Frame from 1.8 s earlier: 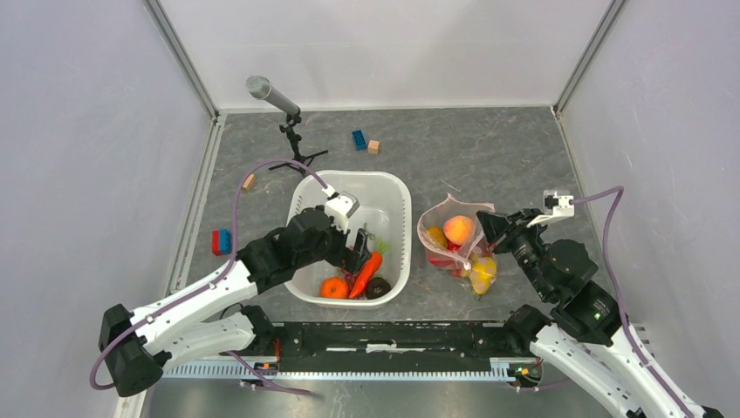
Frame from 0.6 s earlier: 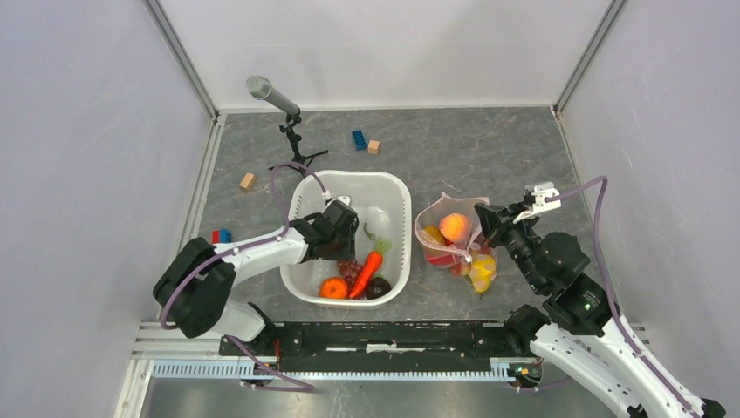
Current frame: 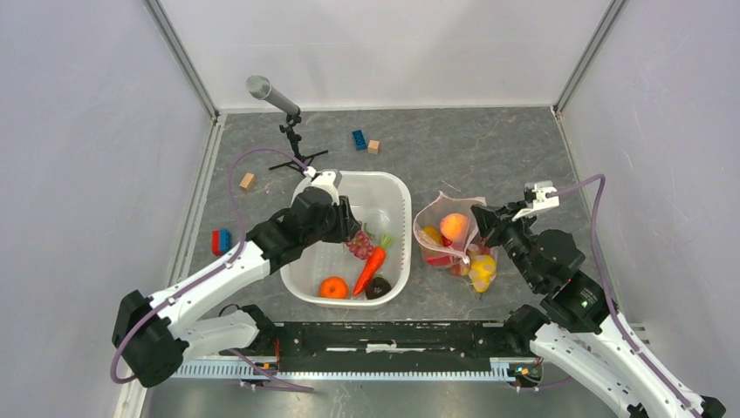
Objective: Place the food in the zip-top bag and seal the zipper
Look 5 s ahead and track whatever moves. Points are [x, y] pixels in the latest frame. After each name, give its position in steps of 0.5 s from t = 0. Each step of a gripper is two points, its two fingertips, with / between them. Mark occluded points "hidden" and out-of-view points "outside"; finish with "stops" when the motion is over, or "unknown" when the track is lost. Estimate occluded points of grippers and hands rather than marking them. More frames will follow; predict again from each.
red grape bunch: [360, 242] [360, 232] [381, 215] [423, 222] [430, 225] [438, 231] [442, 233] hidden hidden [460, 227] [486, 224]
clear zip-top bag: [456, 241] [453, 241] [451, 241] [450, 243] [451, 244] [455, 244] [458, 243] [458, 244] [459, 245] [470, 241] [489, 237]
robot's left gripper: [348, 225]/[359, 226] [350, 213]/[359, 214] [375, 192]/[382, 196] [419, 194]/[425, 199] [425, 199]/[435, 206] [439, 209]/[449, 220] [444, 233]/[450, 244] [451, 229]/[457, 240] [439, 199]/[453, 216] [455, 206]/[471, 234] [388, 198]/[413, 226]
robot's right gripper: [474, 205]/[474, 205] [466, 207]/[466, 207] [457, 208]/[457, 208] [449, 209]/[449, 209] [449, 210]/[449, 210] [458, 206]/[458, 206] [467, 204]/[467, 204] [457, 207]/[457, 207] [458, 211]/[458, 211] [492, 201]/[492, 201] [537, 210]/[537, 210]

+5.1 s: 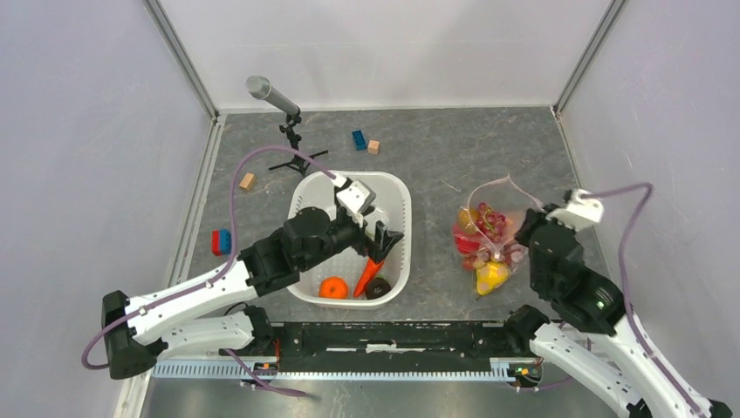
red grape bunch: [490, 223] [418, 192] [442, 211] [448, 222] [448, 229] [439, 226] [437, 226] [434, 226] [438, 220] [440, 225] [443, 227]
clear zip-top bag: [493, 237] [438, 192] [450, 201] [457, 208] [455, 217] [452, 220] [453, 221] [450, 223] [444, 228] [443, 233] [446, 234]
robot's left gripper: [376, 209]/[402, 232] [337, 222]/[367, 236] [330, 223]/[360, 236] [356, 226]/[381, 244] [393, 218]/[415, 229] [411, 236]/[431, 250] [412, 236]/[429, 244] [418, 236]/[418, 236] [420, 202]/[420, 202] [412, 218]/[429, 228] [356, 217]/[383, 232]
robot's right gripper: [529, 209]/[529, 209] [451, 146]/[451, 146] [480, 200]/[480, 200] [472, 162]/[472, 162] [466, 180]/[466, 180] [467, 182]/[467, 182] [464, 183]/[464, 183] [466, 186]/[466, 186] [463, 201]/[463, 201] [463, 216]/[463, 216] [470, 212]/[470, 212]

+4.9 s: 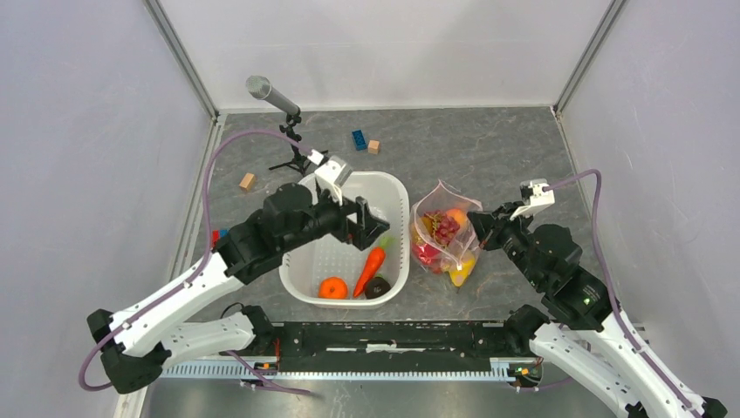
red grape bunch: [443, 227] [442, 227] [443, 230] [444, 229] [444, 227] [438, 226] [434, 229] [440, 242] [446, 251] [451, 255] [459, 255]
toy carrot: [371, 267] [371, 267] [371, 268] [368, 262] [363, 252] [363, 217] [398, 205] [426, 205] [434, 223] [435, 238] [441, 241]
clear zip-top bag: [446, 234] [445, 234] [445, 236] [446, 236] [448, 235] [444, 231] [443, 234] [442, 242] [450, 246] [457, 246] [462, 243]
robot's left gripper: [362, 208]/[389, 224] [339, 255]/[367, 267] [361, 240]/[385, 246] [375, 239]/[382, 241] [368, 224]/[374, 226] [365, 184]/[370, 187] [408, 176]/[412, 183] [430, 167]/[435, 174] [440, 204]/[446, 212] [433, 220]/[439, 230] [443, 226]/[448, 234]
robot's right gripper: [470, 211]/[470, 211] [470, 214]/[470, 214] [469, 216]/[469, 216] [479, 216]/[479, 216] [483, 212]/[483, 212] [459, 204]/[459, 204] [443, 210]/[443, 210] [446, 210]/[446, 210] [450, 209]/[450, 209] stops

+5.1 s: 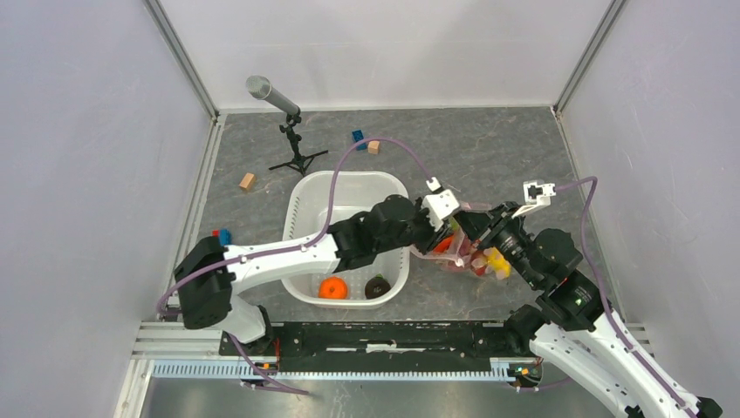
round orange fruit: [333, 289] [333, 289] [333, 289] [333, 289] [333, 289] [335, 288] [345, 285] hidden [404, 217] [438, 222] [445, 218]
robot's left gripper: [447, 224]/[452, 232] [446, 216]/[459, 231] [415, 214]/[432, 245] [334, 234]/[364, 247] [316, 279]/[348, 283] [324, 296]/[348, 301] [345, 273]/[367, 278] [355, 242]/[377, 247] [408, 215]/[424, 226] [442, 228]/[459, 244] [442, 210]/[463, 222]
robot's right gripper: [454, 211]/[454, 211] [458, 212]/[458, 212] [471, 202]/[471, 202] [471, 202]/[471, 202] [469, 203]/[469, 203] [470, 204]/[470, 204] [472, 204]/[472, 204] [471, 204]/[471, 204] [461, 208]/[461, 208] [451, 212]/[451, 212] [457, 208]/[457, 208]

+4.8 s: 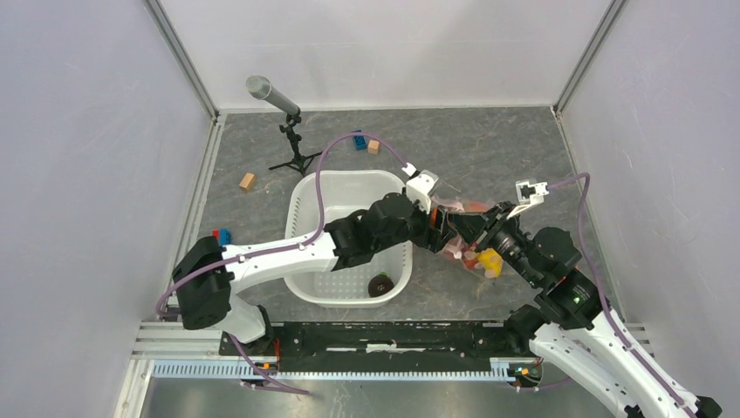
red grape bunch: [466, 251] [485, 256] [504, 261] [486, 266] [448, 266] [445, 266] [453, 267] [462, 273] [464, 276] [453, 270] [448, 270]
toy carrot: hidden hidden [484, 211] hidden hidden hidden hidden hidden hidden [438, 244] [432, 255]
round orange fruit: [441, 218] [451, 218] [461, 218] [439, 226] [430, 230] [439, 227] [452, 224] [449, 236] [444, 247] [436, 255] [432, 256]
clear zip-top bag: [467, 237] [484, 239] [501, 241] [480, 254] [451, 257] [448, 258] [452, 260] [460, 266] [459, 264] [445, 256] [442, 256]
robot's left gripper: [434, 218]/[454, 230] [466, 215]/[482, 232] [477, 220]/[486, 241] [453, 225]/[463, 247] [425, 224]/[438, 247] [455, 228]/[466, 250] [446, 215]/[463, 233] [452, 225]/[468, 247] [443, 216]/[459, 248] [408, 204]/[426, 235] [419, 222]/[419, 223]
robot's right gripper: [448, 214]/[448, 214] [464, 206]/[464, 206] [462, 206]/[462, 206] [436, 208]/[436, 208] [428, 216]/[428, 216] [458, 224]/[458, 224] [461, 229]/[461, 229] [460, 224]/[460, 224] [466, 223]/[466, 223] [451, 225]/[451, 225] [447, 227]/[447, 227]

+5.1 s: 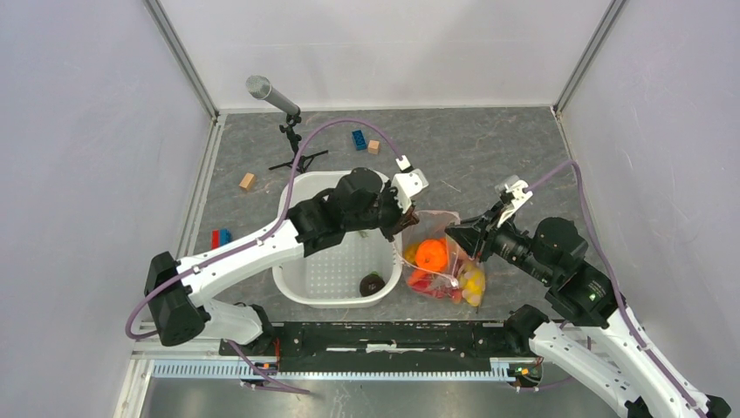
red grape bunch: [447, 271] [444, 256] [442, 249] [442, 243] [442, 241] [442, 240] [444, 240] hidden hidden hidden hidden
toy carrot: [430, 260] [431, 234] [430, 227] [429, 219] [428, 216] [428, 215] [428, 215] [443, 221] [443, 241] [436, 255] [432, 264]
round orange fruit: [431, 255] [414, 246] [412, 238] [412, 231] [412, 229] [412, 226] [412, 226] [451, 231] [456, 255] [450, 269] [449, 272]
clear zip-top bag: [443, 257] [429, 239] [430, 233] [431, 227] [431, 224] [430, 222] [430, 222] [447, 221] [447, 243] [443, 258] [442, 266]
robot's left gripper: [418, 219]/[418, 219] [402, 193]/[402, 193] [402, 187]/[402, 187] [397, 179]/[397, 179] [397, 177]/[397, 177] [397, 175]/[397, 175] [398, 175]/[398, 175] [381, 162]/[404, 171] [401, 155]/[411, 186] [445, 187]/[438, 228] [459, 232]/[448, 259]
robot's right gripper: [445, 228]/[449, 224] [443, 247]/[462, 228] [435, 259]/[449, 235] [430, 259]/[439, 239] [428, 246]/[434, 236] [428, 246]/[434, 236] [432, 239]/[432, 239] [458, 210]/[458, 210] [465, 228]/[465, 228] [452, 245]/[452, 245] [456, 246]/[456, 246]

